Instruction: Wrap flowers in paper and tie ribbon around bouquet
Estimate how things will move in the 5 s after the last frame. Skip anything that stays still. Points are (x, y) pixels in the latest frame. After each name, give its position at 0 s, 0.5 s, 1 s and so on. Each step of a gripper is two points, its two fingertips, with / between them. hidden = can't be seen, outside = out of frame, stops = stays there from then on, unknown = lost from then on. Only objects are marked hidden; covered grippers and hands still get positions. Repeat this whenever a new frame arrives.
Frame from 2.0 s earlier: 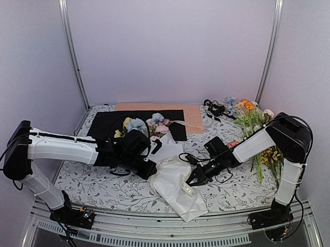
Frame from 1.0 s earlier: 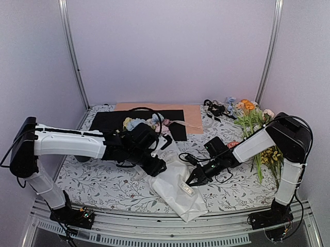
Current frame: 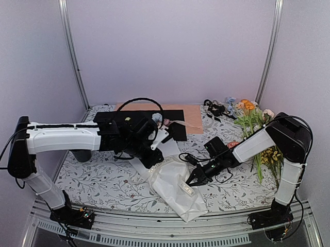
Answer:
robot's left gripper: (161, 159)/(163, 161) (161, 166)/(164, 170) (160, 168)/(162, 171) (156, 168)/(157, 170) (156, 172)/(156, 172) (156, 173)/(156, 173) (157, 171)/(157, 171) (159, 172)/(160, 172) (154, 161)/(154, 162) (150, 167)/(150, 167) (151, 168)/(151, 168)
robot's right gripper: (186, 185)/(187, 185) (186, 185)/(187, 185) (186, 185)/(187, 185) (187, 185)/(187, 185) (191, 181)/(192, 181) (179, 147)/(181, 147) (160, 159)/(161, 160) (163, 164)/(164, 164) (164, 165)/(165, 165) (166, 164)/(168, 164) (169, 157)/(170, 157)

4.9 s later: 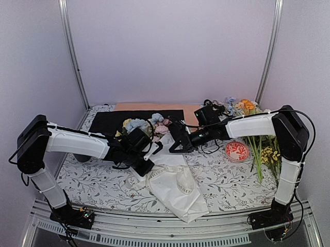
cream printed ribbon: (165, 172) (165, 172) (165, 172) (165, 172) (165, 172) (165, 172) (165, 174) (166, 177) (167, 181) (167, 181) (162, 178)
robot's left gripper: (151, 168)/(151, 168) (149, 166)/(152, 169) (146, 152)/(158, 162) (152, 165)/(158, 172) (151, 169)/(157, 177) (155, 174)/(155, 174) (158, 173)/(158, 174) (165, 174)/(165, 174) (180, 171)/(180, 171) (187, 159)/(187, 159) (156, 140)/(157, 140)
robot's right gripper: (170, 152)/(171, 152) (166, 170)/(167, 171) (165, 170)/(167, 170) (165, 169)/(167, 170) (165, 169)/(167, 170) (165, 166)/(166, 167) (174, 174)/(176, 175) (167, 176)/(169, 176) stops

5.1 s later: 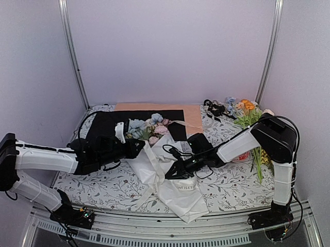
cream printed ribbon: (160, 177) (162, 179) (163, 181) (163, 180) (162, 179) (160, 177) (158, 173) (158, 170) (160, 169) stops
robot's left gripper: (142, 143)/(144, 143) (132, 137)/(138, 137) (161, 180)/(168, 187) (157, 183)/(164, 189) (157, 180)/(158, 180) (162, 167)/(162, 168) (129, 144)/(129, 144) (138, 163)/(138, 163) (146, 172)/(146, 172) stops
robot's right gripper: (166, 177)/(168, 178) (166, 177)/(168, 178) (166, 177)/(168, 178) (166, 177)/(168, 178) (166, 177)/(168, 178) (166, 177)/(168, 178) (166, 177)/(168, 178) (165, 174)/(167, 175) (168, 162)/(171, 163) (190, 172)/(201, 168) (202, 182)/(213, 178)

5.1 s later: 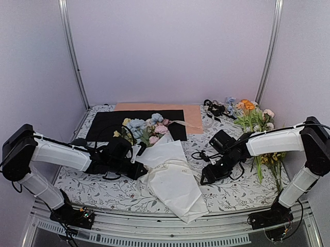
white paper-wrapped bouquet: (163, 165) (163, 165) (163, 164) (163, 163) (164, 163) (164, 163) (164, 163) (165, 109) (179, 106) (181, 109) (179, 110)
cream printed ribbon: (162, 168) (162, 166) (169, 166) (177, 171) (175, 173) (172, 172) (168, 169) (185, 103) (205, 103) (208, 108) (204, 112)
pale pink ribbon: (190, 125) (190, 125) (190, 125) (190, 125) (190, 125) (190, 125) (190, 125) (182, 122) (191, 120) (195, 120) (196, 120)
robot's left gripper: (147, 172)/(147, 172) (146, 173)/(146, 173) (143, 171)/(143, 171) (124, 173)/(124, 173) (97, 168)/(97, 168) (112, 153)/(112, 153) (143, 154)/(143, 154) (61, 135)/(61, 135) (54, 154)/(54, 153) (127, 142)/(130, 142) (165, 135)/(172, 135)
robot's right gripper: (202, 183)/(212, 180) (205, 166)/(205, 166) (210, 126)/(210, 126) (231, 116)/(231, 116) (228, 114)/(228, 114) (182, 113)/(183, 113) (149, 125)/(149, 125) (240, 88)/(240, 88) (243, 108)/(243, 108) (226, 93)/(231, 94) (204, 93)/(213, 96)

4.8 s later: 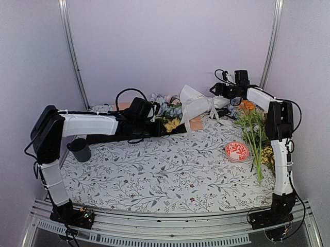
white paper-wrapped bouquet: (181, 109) (173, 113) (164, 117) (157, 120) (156, 122) (156, 123) (155, 115) (154, 107) (154, 104) (152, 136) (140, 137)
cream printed ribbon: (207, 109) (196, 118) (184, 127) (175, 135) (175, 136) (175, 137) (175, 130) (174, 123) (174, 119) (173, 149) (157, 154)
black paper sheet: (133, 125) (127, 125) (121, 125) (117, 125) stops
peach paper sheet: (157, 116) (150, 118) (143, 119) (137, 120) stops
black ribbon: (221, 112) (213, 119) (205, 126) (198, 131) (197, 132) stops
pale pink ribbon: (195, 120) (199, 121) (202, 121) (205, 121) (204, 123) (204, 125) (203, 126) (203, 128) (203, 129) hidden (203, 129)
robot's left gripper: (161, 131)/(166, 131) (163, 140)/(170, 141) (143, 139)/(151, 139) (136, 145)/(143, 145) (136, 150)/(143, 149) (136, 150)/(143, 150) (136, 152)/(143, 151) (134, 153)/(142, 153) (127, 146)/(134, 146) (119, 150)/(126, 149) (136, 168)/(144, 171)
robot's right gripper: (210, 90)/(219, 93) (198, 101)/(205, 105) (170, 129)/(178, 130) (186, 102)/(195, 100) (184, 124)/(191, 121) (174, 124)/(182, 115) (177, 134)/(181, 128) (177, 124)/(179, 121) (175, 110)/(177, 109) (174, 144)/(175, 143) (155, 156)/(156, 157)

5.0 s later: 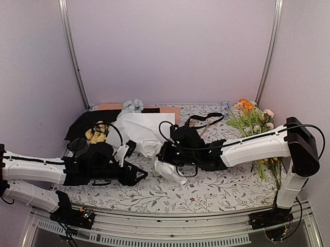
white paper-wrapped bouquet: (139, 136) (144, 115) (151, 107) (154, 131) (145, 150) (143, 152) (143, 152) (143, 152) (143, 152) (142, 152) (144, 146)
cream printed ribbon: (156, 154) (163, 137) (167, 130) (164, 152) (154, 171) (154, 174) (154, 174) (154, 174) (154, 170) (156, 167) (161, 160)
pale pink ribbon: (203, 129) hidden hidden (203, 129) (203, 129) (202, 129) (201, 130) (200, 130) (199, 131) stops
robot's left gripper: (138, 169)/(147, 174) (152, 152)/(165, 165) (161, 152)/(161, 152) (146, 148)/(146, 148) (121, 160)/(121, 160) (116, 161)/(116, 161) (116, 159)/(116, 159) (115, 158)/(115, 158) (110, 154)/(110, 154) (115, 149)/(115, 149) (92, 161)/(92, 161)
robot's right gripper: (156, 152)/(157, 152) (163, 128)/(163, 128) (171, 120)/(171, 120) (174, 147)/(175, 147) (137, 179)/(156, 175) (194, 143)/(207, 144) (191, 152)/(205, 151) (197, 158)/(203, 157) (204, 131)/(204, 131) (175, 117)/(175, 117) (236, 141)/(237, 141)

